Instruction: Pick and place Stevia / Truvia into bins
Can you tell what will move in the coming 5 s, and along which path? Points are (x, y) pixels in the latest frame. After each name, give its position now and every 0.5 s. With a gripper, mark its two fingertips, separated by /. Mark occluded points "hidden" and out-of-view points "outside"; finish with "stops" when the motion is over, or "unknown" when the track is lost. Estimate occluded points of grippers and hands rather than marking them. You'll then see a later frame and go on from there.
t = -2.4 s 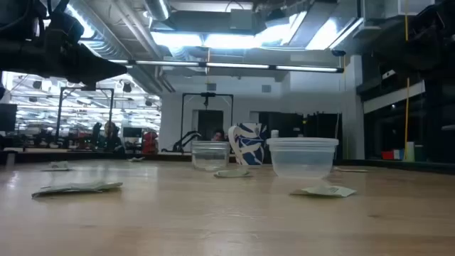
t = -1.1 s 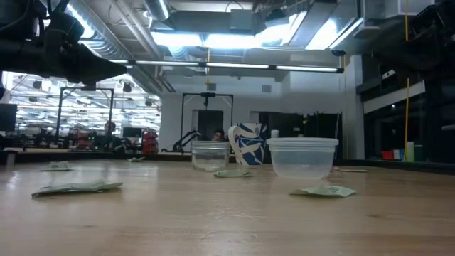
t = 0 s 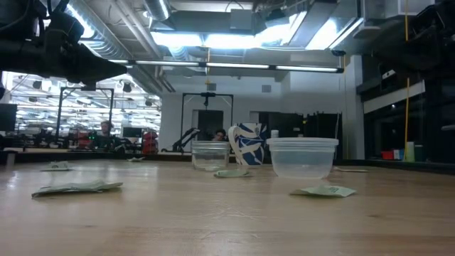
robot's left gripper: (126, 71)/(126, 71) (126, 71)/(126, 71) (126, 71)/(126, 71) (126, 71)/(126, 71) (126, 71)/(126, 71) (126, 71)/(126, 71) (126, 71)/(126, 71) (127, 72)/(127, 71) (127, 73)/(127, 73) (134, 74)/(134, 74) (146, 80)/(146, 80)
robot's right gripper: (377, 53)/(376, 53) (376, 53)/(376, 53) (376, 53)/(376, 53) (376, 53)/(376, 53) (376, 53)/(376, 53) (376, 53)/(376, 53) (376, 53)/(376, 53) (376, 53)/(376, 53) (361, 59)/(361, 59) (350, 47)/(350, 47) (322, 58)/(322, 58)

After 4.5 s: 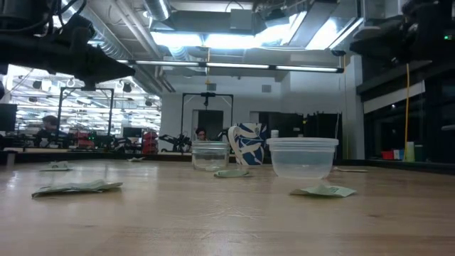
robot's left gripper: (134, 74)/(134, 74) (146, 80)/(146, 80) (150, 98)/(150, 98) (143, 104)/(143, 104) (134, 113)/(138, 115) (135, 112)/(143, 115) (138, 131)/(146, 136) (138, 144)/(145, 150) (135, 151)/(142, 157) (138, 151)/(146, 156) (135, 154)/(143, 159)
robot's right gripper: (350, 47)/(350, 47) (322, 58)/(322, 58) (312, 64)/(312, 64) stops

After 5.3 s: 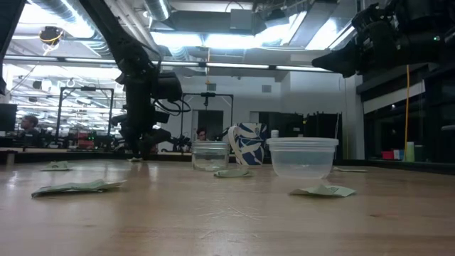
pale green sweetener packet: (136, 159) (136, 159) (136, 159) (137, 159) (141, 155) (149, 144) (154, 127) (159, 108) (165, 89) (168, 74) (179, 70)
robot's left gripper: (137, 154)/(145, 158) (133, 160)/(141, 164) (133, 160)/(141, 164) (136, 162)/(139, 163) (137, 162)/(137, 162) (147, 142)/(147, 142) (157, 106)/(157, 106) (157, 81)/(157, 81) (155, 76)/(155, 76) (155, 71)/(155, 71) (162, 55)/(162, 55)

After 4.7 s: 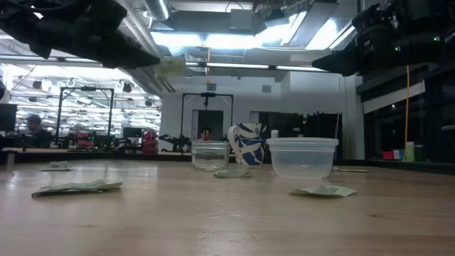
pale green sweetener packet: (170, 67) (186, 72) (202, 99) (208, 124) (208, 143) (209, 155) (210, 159) stops
robot's left gripper: (158, 60)/(158, 60) (174, 66)/(174, 66) (199, 97)/(199, 97) (202, 111)/(202, 111) (200, 130)/(200, 130) (206, 136)/(206, 136) (208, 131)/(206, 131) (196, 80)/(195, 79) (166, 58)/(165, 57) (151, 68)/(151, 68) (140, 74)/(140, 74)
robot's right gripper: (312, 64)/(312, 64) (314, 72)/(314, 72) (316, 80)/(316, 80) (316, 80)/(316, 80) (316, 80)/(316, 80) (316, 80)/(316, 80) (316, 80)/(316, 80) (317, 82)/(317, 83) stops

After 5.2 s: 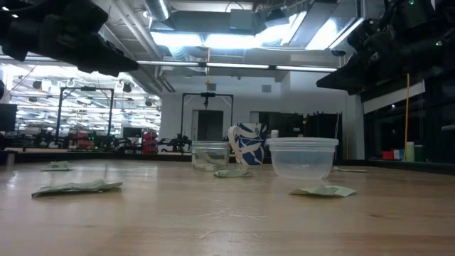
robot's left gripper: (137, 66)/(137, 66) (129, 58)/(129, 58) (135, 65)/(135, 65) (138, 52)/(138, 52) (139, 49)/(139, 49) (139, 49)/(139, 49) (140, 52)/(140, 52) stops
robot's right gripper: (317, 84)/(317, 84) (319, 89)/(319, 90) (322, 101)/(322, 101) (314, 111)/(314, 111) (324, 127)/(324, 127) (328, 135)/(333, 135) (325, 139)/(337, 139) (330, 155)/(342, 153) (330, 167)/(342, 164) (331, 172)/(343, 169) (331, 175)/(339, 173)

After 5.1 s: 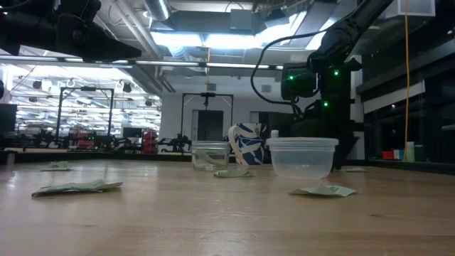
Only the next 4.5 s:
pale green sweetener packet: (347, 170) (341, 169) (336, 166) (326, 144) (309, 100) (298, 77) (301, 98) (302, 133) (300, 150) (298, 166)
robot's right gripper: (331, 175)/(338, 173) (332, 174)/(332, 173) (329, 172)/(329, 172) (317, 137)/(317, 137) (311, 85)/(311, 85) (301, 58)/(301, 58) (300, 84)/(300, 84) (299, 124)/(299, 124) (300, 136)/(300, 137) (297, 136)/(297, 136)

